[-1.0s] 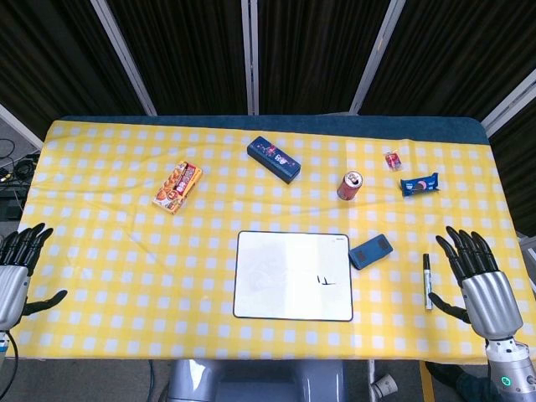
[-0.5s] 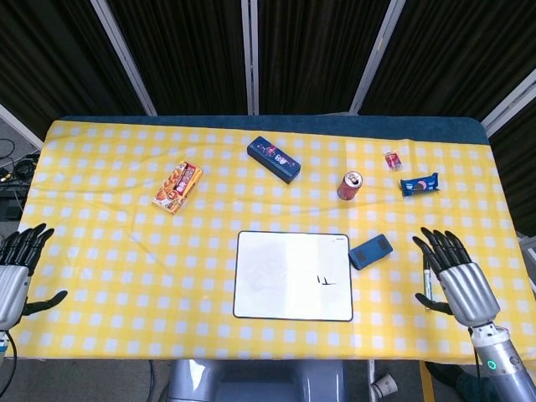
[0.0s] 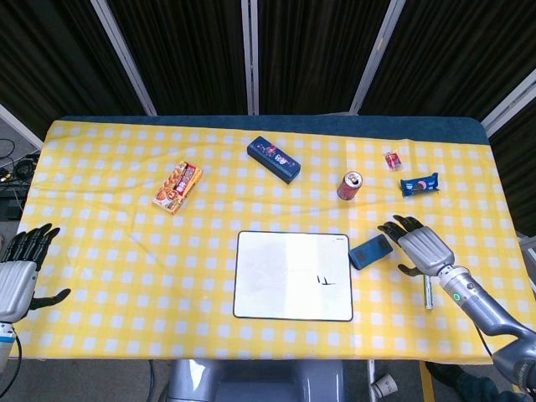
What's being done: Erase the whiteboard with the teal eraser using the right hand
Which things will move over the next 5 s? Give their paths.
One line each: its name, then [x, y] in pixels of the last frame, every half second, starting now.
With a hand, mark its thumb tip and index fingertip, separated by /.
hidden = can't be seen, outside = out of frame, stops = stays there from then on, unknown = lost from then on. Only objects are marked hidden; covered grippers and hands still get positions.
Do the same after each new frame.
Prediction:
teal eraser: [370, 251] [368, 251] [364, 251] [341, 261] [326, 270] [324, 282] [330, 302] [327, 272] [330, 278] [329, 300] [330, 284]
right robot hand: [399, 266]/[378, 227] [382, 264]/[361, 233] [369, 264]/[352, 238] [345, 272]/[327, 249] [330, 281]/[308, 260] [329, 293]/[306, 274] [335, 312]/[311, 293] [332, 283]/[308, 263] [335, 289]/[310, 269] [334, 310]/[309, 291] [335, 294]/[310, 275]

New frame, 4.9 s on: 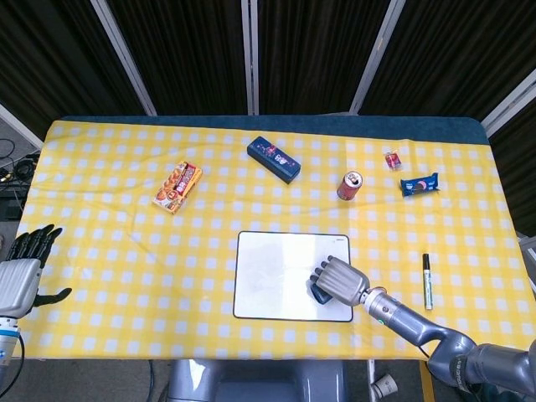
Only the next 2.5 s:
teal eraser: [331, 287] [328, 270] [319, 294] [332, 269] [377, 240] [368, 240]
right robot hand: [336, 297]/[311, 278] [333, 281]/[308, 260] [324, 304]/[299, 286] [337, 280]/[312, 259] [380, 258]/[361, 228] [374, 263]/[351, 215]

